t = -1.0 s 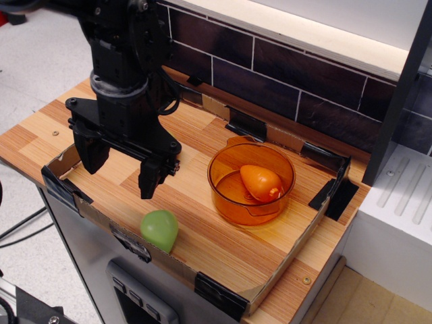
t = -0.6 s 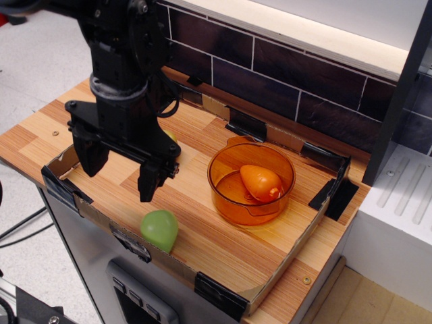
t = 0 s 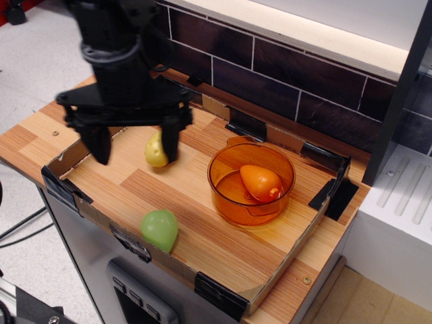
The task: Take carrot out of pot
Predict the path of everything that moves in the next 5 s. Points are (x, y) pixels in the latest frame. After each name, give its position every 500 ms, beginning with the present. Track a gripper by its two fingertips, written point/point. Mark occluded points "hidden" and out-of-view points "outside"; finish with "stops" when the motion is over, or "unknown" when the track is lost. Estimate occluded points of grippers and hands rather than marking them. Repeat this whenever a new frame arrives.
orange toy carrot: (261, 183) (261, 183) (261, 183) (261, 183) (263, 183) (267, 183) (267, 189) (271, 185) (248, 134) (216, 105) (183, 94)
black robot gripper: (104, 163)/(171, 161) (165, 169)/(223, 147) (211, 179)/(255, 146) (230, 191)/(269, 159) (242, 199)/(278, 168) (243, 204)/(278, 174) (246, 206)/(273, 182) (249, 197)/(273, 176) (228, 149)/(251, 126) (198, 121)/(218, 98) (166, 109)/(184, 88)

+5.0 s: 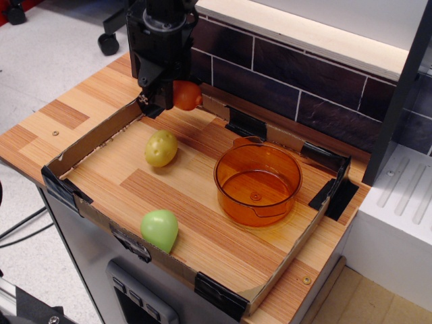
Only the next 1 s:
orange toy carrot: (183, 94) (174, 103) (173, 109)
black robot gripper: (166, 109)/(184, 88) (158, 117)/(176, 96) (157, 124)/(177, 101)

